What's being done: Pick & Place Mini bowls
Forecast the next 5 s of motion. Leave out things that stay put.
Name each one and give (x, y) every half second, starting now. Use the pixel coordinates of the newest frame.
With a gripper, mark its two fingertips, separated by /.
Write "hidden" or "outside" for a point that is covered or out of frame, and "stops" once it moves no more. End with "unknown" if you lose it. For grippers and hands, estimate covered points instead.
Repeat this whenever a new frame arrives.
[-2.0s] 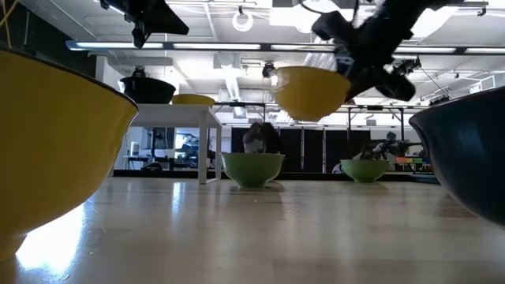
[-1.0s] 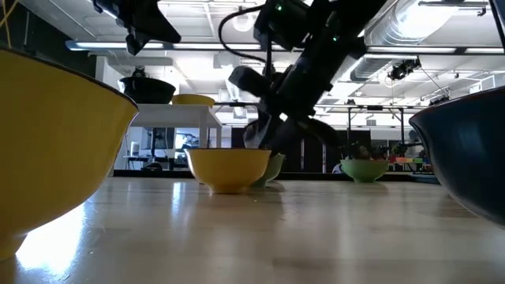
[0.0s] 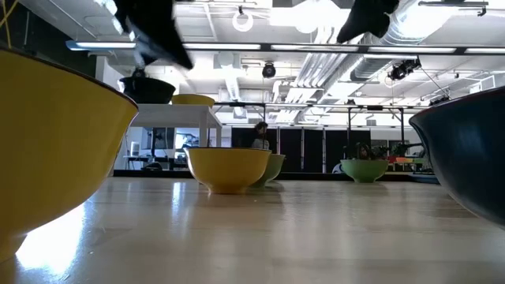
yellow mini bowl: (228, 170) (228, 170) (229, 167) (229, 165) (229, 111) (229, 46) (211, 49) (195, 54) (187, 58) (182, 66) (191, 83)
robot's left gripper: (194, 66)/(194, 66) (237, 97)/(235, 94) (223, 150)/(220, 155) (231, 156)/(231, 156) (233, 98)/(233, 98) (232, 26)/(232, 26) (214, 35)/(214, 35) (200, 42)/(200, 42) (188, 47)/(188, 47) (189, 48)/(189, 48) (198, 74)/(198, 74)
robot's right gripper: (339, 40)/(340, 41) (337, 54)/(337, 54) (351, 46)/(351, 47) (353, 41)/(353, 41) (352, 39)/(352, 39) stops

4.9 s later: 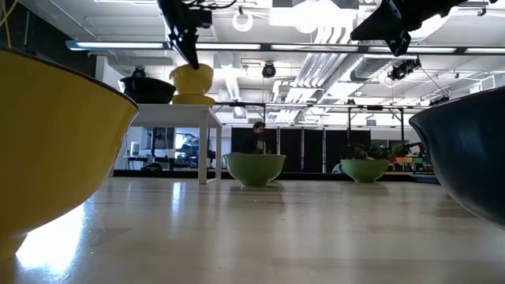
yellow mini bowl: (192, 80) (190, 95) (192, 98) stops
green mini bowl: (365, 170) (365, 170) (365, 170) (365, 170) (365, 170) (365, 170) (365, 170) (365, 170) (365, 170) (363, 170) (349, 160)
robot's left gripper: (197, 68)/(197, 68) (194, 85)/(194, 85) (196, 84)/(197, 84) (206, 57)/(207, 56) (259, 5)/(259, 5) (270, 2)/(270, 2) outside (207, 4)/(207, 4) (187, 5)/(187, 5) (182, 11)/(182, 11) (182, 10)/(182, 10)
robot's right gripper: (351, 37)/(351, 37) (351, 37)/(351, 37) (351, 37)/(351, 37) (351, 37)/(351, 37) (351, 37)/(351, 37) (346, 25)/(346, 25) (345, 36)/(345, 36) (379, 109)/(384, 110) (375, 151)/(388, 154) (381, 167)/(388, 168) (380, 164)/(380, 164)

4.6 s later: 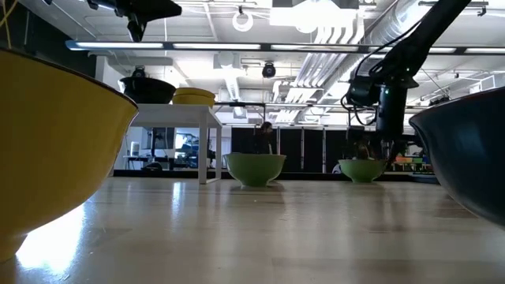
green mini bowl: (362, 170) (346, 157) (330, 144) (303, 150) (255, 167) (229, 169) stops
robot's left gripper: (182, 11)/(182, 11) (182, 10)/(182, 10) (182, 11)/(182, 11) (189, 23)/(189, 23) (189, 42)/(189, 42) (186, 51)/(186, 51) (190, 62)/(190, 62) (188, 57)/(188, 57) (189, 61)/(189, 61) (203, 64)/(203, 64) (226, 55)/(226, 55)
robot's right gripper: (382, 168)/(386, 168) (378, 163)/(379, 163) (359, 137)/(359, 137) (325, 154)/(325, 154) (277, 162)/(277, 162) (250, 135)/(258, 140) (284, 61)/(285, 62) (320, 43)/(320, 44) (330, 37)/(331, 38) stops

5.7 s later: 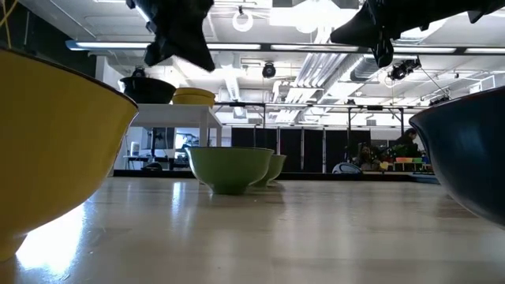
green mini bowl: (230, 170) (230, 170) (230, 170) (230, 170) (237, 137) (256, 55) (249, 6) (207, 13) (183, 38) (159, 64) (156, 72)
robot's left gripper: (213, 72)/(213, 72) (215, 111)/(229, 101) (199, 143)/(217, 138) (194, 160)/(210, 157) (211, 166)/(214, 165) (238, 87)/(238, 87) (233, 17)/(233, 16) (188, 24)/(189, 24) (155, 46)/(155, 46) (139, 62)/(139, 62) (138, 67)/(138, 67)

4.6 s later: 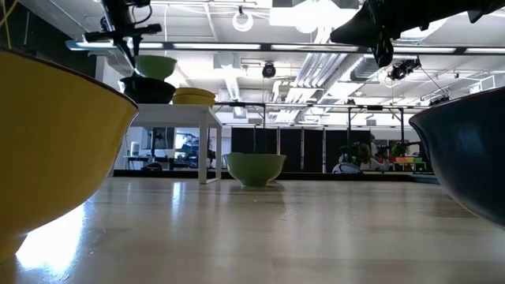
green mini bowl: (155, 69) (156, 73) (149, 84) hidden hidden hidden hidden hidden hidden hidden hidden
robot's left gripper: (136, 66)/(137, 66) (139, 72)/(139, 72) (133, 82)/(133, 82) (120, 84)/(121, 84) (119, 90)/(123, 89) (106, 74)/(119, 72) (135, 59)/(141, 57) (233, 10)/(233, 10) outside outside (228, 22)/(228, 22)

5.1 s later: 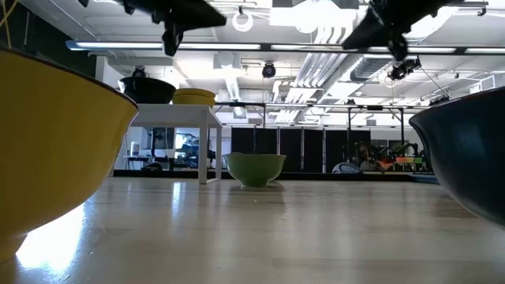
black mini bowl: hidden hidden hidden (383, 140) (307, 149) (238, 160) (206, 169) (206, 169) (206, 169) (206, 168) (198, 132)
robot's left gripper: (225, 21)/(225, 21) (197, 18)/(197, 18) (189, 39)/(189, 39) (191, 30)/(191, 30) (181, 28)/(181, 28) (174, 38)/(174, 38) (166, 55)/(166, 55) (157, 111)/(158, 110) (161, 139)/(177, 128) (163, 164)/(183, 156) (166, 136)/(167, 135)
robot's right gripper: (343, 47)/(343, 47) (419, 112)/(426, 112) (445, 164)/(459, 158) (428, 169)/(429, 169) (302, 138)/(301, 137) (223, 180)/(221, 177) (242, 98)/(237, 96) (312, 80)/(312, 81) (338, 61)/(338, 62) (343, 52)/(342, 53) (348, 60)/(348, 60)

